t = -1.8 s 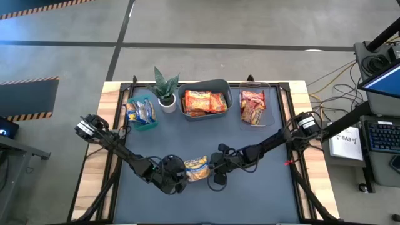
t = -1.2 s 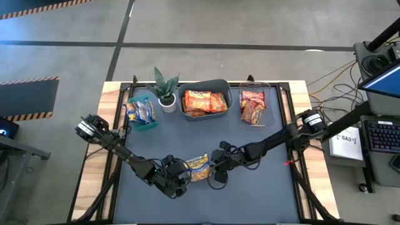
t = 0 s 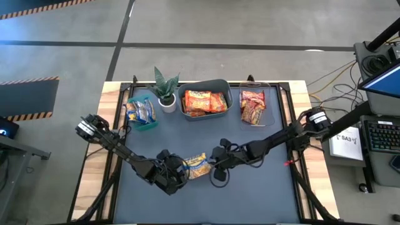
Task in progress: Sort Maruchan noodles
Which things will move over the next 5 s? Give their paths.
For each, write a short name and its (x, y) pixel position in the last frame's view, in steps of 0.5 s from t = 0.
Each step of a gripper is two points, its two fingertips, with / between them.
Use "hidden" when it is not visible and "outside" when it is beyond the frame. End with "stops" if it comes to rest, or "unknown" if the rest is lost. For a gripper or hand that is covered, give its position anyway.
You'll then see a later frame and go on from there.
robot's left gripper: (182, 161)/(187, 168) (183, 158)/(188, 165) (182, 158)/(187, 165) (175, 159)/(180, 165) (183, 168)/(185, 177) (182, 161)/(184, 169) (181, 155)/(184, 161) (186, 160)/(189, 166) (189, 161)/(192, 166) (190, 162)/(191, 166) (190, 164)/(191, 168)
robot's right gripper: (208, 163)/(209, 159) (206, 168)/(206, 168) (206, 170)/(206, 170) (208, 171)/(208, 171) (208, 172)/(208, 172) (208, 171)/(208, 171) (208, 171)/(208, 171) (208, 171)/(208, 171) (208, 171)/(208, 171) (208, 174)/(208, 170) (210, 170)/(210, 162)

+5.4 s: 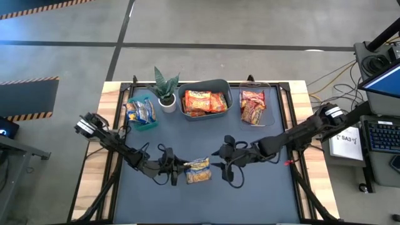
yellow and blue snack packet: (198, 171) (192, 168) (187, 166) (181, 164) stops
robot's left gripper: (190, 164)/(191, 167) (189, 162)/(190, 165) (184, 156)/(185, 159) (180, 159)/(181, 162) (175, 158)/(177, 160) (168, 158)/(173, 162) (167, 157)/(173, 162) (167, 158)/(173, 162) (166, 159)/(172, 163) (170, 160)/(176, 164) (171, 160)/(175, 162)
robot's right gripper: (211, 164)/(212, 156) (213, 162)/(214, 154) (213, 162)/(214, 154) (203, 164)/(204, 160) (190, 161)/(190, 161) stops

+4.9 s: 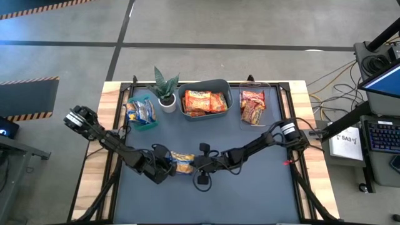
yellow and blue snack packet: (182, 163) (185, 164) (187, 165) (189, 165) (189, 166) (189, 166) (189, 166) (189, 166) stops
robot's left gripper: (171, 160)/(176, 163) (174, 161)/(177, 163) (177, 161)/(179, 163) (178, 160)/(180, 162) (183, 160)/(185, 163) (182, 166)/(183, 169) (180, 166)/(181, 169) (182, 171)/(183, 173) (179, 172)/(180, 175) stops
robot's right gripper: (191, 164)/(191, 164) (193, 163)/(193, 161) (197, 163)/(198, 157) (206, 164)/(206, 157) (206, 163)/(207, 159) (206, 164)/(208, 158) (205, 164)/(208, 157) (204, 163)/(207, 157) (201, 164)/(204, 158) (195, 168)/(198, 161) (191, 169)/(193, 163)

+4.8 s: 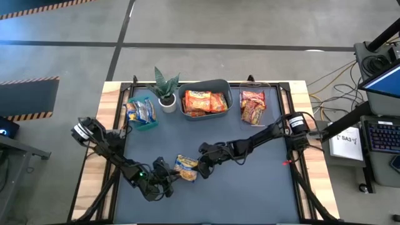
yellow and blue snack packet: (186, 168) (186, 169) (186, 170) (187, 171) (188, 172) (188, 172) (188, 172) (185, 167) (168, 141) (151, 115) (136, 99)
robot's left gripper: (177, 173)/(179, 176) (178, 174)/(179, 177) (178, 173)/(179, 177) (175, 163)/(178, 172) (173, 159)/(176, 168) (178, 163)/(180, 172) (183, 169)/(185, 175) (184, 170)/(185, 175) (176, 152)/(178, 156) (149, 113)/(153, 116) (133, 98)/(138, 99)
robot's right gripper: (192, 169)/(195, 162) (190, 168)/(192, 164) (191, 168)/(192, 164) (192, 170)/(193, 165) (193, 172)/(193, 166) (193, 172)/(193, 166) (193, 172)/(193, 167) (197, 172)/(197, 161) (208, 157)/(208, 145) stops

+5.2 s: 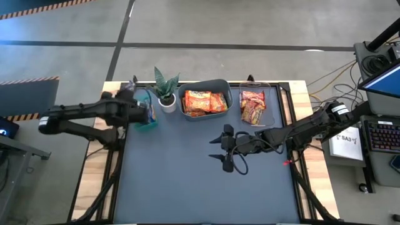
robot's left gripper: (127, 95)/(131, 96) (126, 88)/(129, 91) (131, 91)/(133, 95) (130, 87)/(132, 91) (134, 88)/(135, 92) (135, 90)/(136, 94) (137, 93)/(138, 97) (139, 95)/(140, 98) (137, 92)/(139, 98) (140, 85)/(145, 90) (165, 103)/(168, 111)
robot's right gripper: (209, 155)/(210, 143) (209, 155)/(210, 143) (209, 155)/(210, 143) (210, 148)/(210, 136) (209, 144)/(210, 133) stops

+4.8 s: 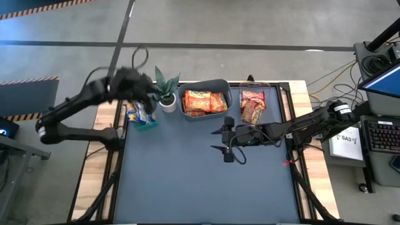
robot's left gripper: (157, 91)/(161, 97) (168, 129)/(168, 139) (164, 139)/(164, 148) (155, 128)/(156, 136) (154, 129)/(155, 134) (153, 124)/(154, 125) stops
robot's right gripper: (210, 145)/(211, 134) (219, 141)/(219, 130) (234, 139)/(234, 128) (249, 133)/(250, 122) (258, 131)/(259, 120) (255, 133)/(256, 122) (253, 127)/(256, 118) stops

